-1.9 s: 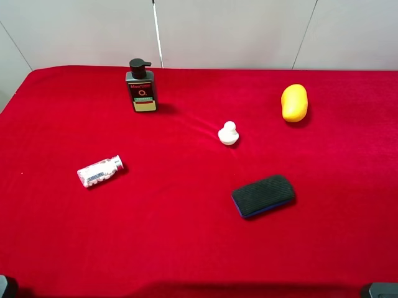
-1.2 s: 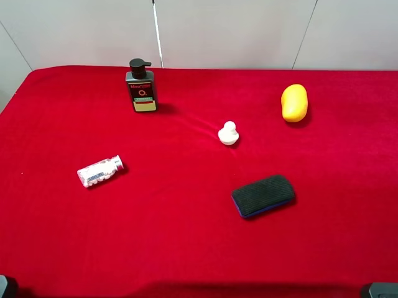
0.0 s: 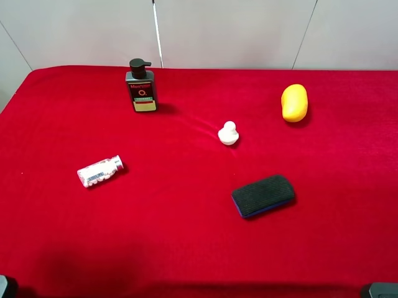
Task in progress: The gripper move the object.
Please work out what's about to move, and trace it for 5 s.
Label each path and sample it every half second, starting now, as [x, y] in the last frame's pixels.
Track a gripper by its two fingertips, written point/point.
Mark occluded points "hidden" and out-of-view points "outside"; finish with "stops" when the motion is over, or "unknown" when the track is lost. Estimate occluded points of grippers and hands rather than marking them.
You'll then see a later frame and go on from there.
small clear pill bottle: [100, 171] [100, 171] [100, 171] [100, 171] [100, 171] [100, 171] [100, 172] [102, 174] [103, 174] [105, 161] [109, 146]
black robot gripper: outside outside outside [75, 182]/[68, 151] [91, 187]/[84, 159] [104, 190]/[94, 164] [107, 190]/[96, 165] [104, 185]/[97, 168] [104, 184]/[98, 168] [107, 172]/[99, 155] [111, 158]/[102, 141]

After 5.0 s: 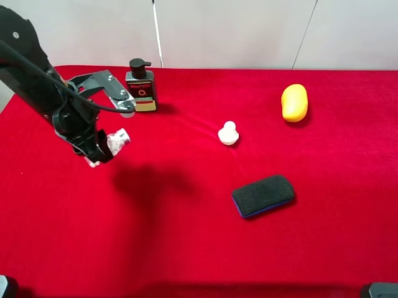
small clear pill bottle: [107, 148] [136, 129] [166, 114] [190, 105] [199, 111] [208, 116] [208, 122] stops
black robot gripper: [109, 160]/[100, 142] [138, 141]/[129, 123] [171, 124]/[160, 109] [197, 114]/[185, 100] [205, 119]/[194, 106] [214, 125]/[203, 111] [214, 125]/[196, 108] [213, 123]/[193, 104] [212, 121]/[190, 101] [211, 118]/[187, 97] [209, 112]/[181, 90]

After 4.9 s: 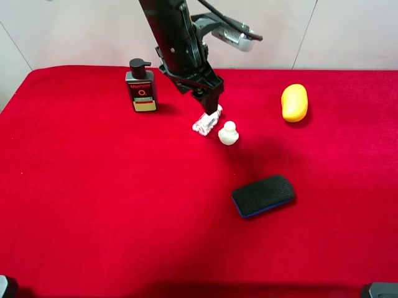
black robot gripper: [211, 113]/[185, 92] [202, 107]/[171, 84] [199, 83]/[158, 58] [188, 34]/[136, 13] [127, 60]/[42, 13] outside outside outside outside outside outside

